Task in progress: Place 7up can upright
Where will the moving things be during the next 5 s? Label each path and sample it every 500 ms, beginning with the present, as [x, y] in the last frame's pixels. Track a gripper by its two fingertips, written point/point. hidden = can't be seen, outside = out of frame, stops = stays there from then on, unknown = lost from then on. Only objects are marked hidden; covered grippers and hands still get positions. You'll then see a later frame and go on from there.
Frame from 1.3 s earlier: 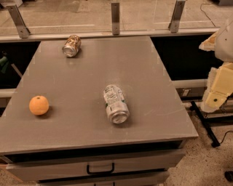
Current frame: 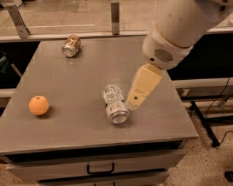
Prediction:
silver and green 7up can: [116, 104] [116, 104] [116, 104] [116, 104] [116, 104] [119, 104] [119, 95] [119, 82] [121, 56] [121, 52] [122, 48]
robot gripper: [131, 107]/[149, 55] [100, 104]/[130, 61] [87, 104]/[127, 68] [88, 105]/[131, 78] [95, 109]/[134, 90] [102, 106]/[130, 92] [104, 95]/[128, 83] [103, 80]/[126, 68] [101, 50]/[122, 39] [100, 45]/[119, 34] [102, 40]/[117, 29]

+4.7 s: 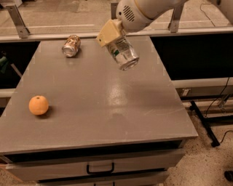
silver and green 7up can: [121, 50] [123, 46] [125, 47] [128, 51] [129, 54] [130, 57] [132, 59] [134, 63] [137, 67] [139, 69] [139, 70]
robot gripper: [100, 43]/[118, 32] [103, 39]/[116, 28] [108, 41]/[114, 29] [113, 46]/[116, 33] [118, 50]/[119, 37] [120, 51]/[120, 39] [124, 54]/[122, 41] [128, 59]/[125, 45] [131, 64]/[127, 49] [137, 64]/[133, 45] [143, 54]/[146, 27]

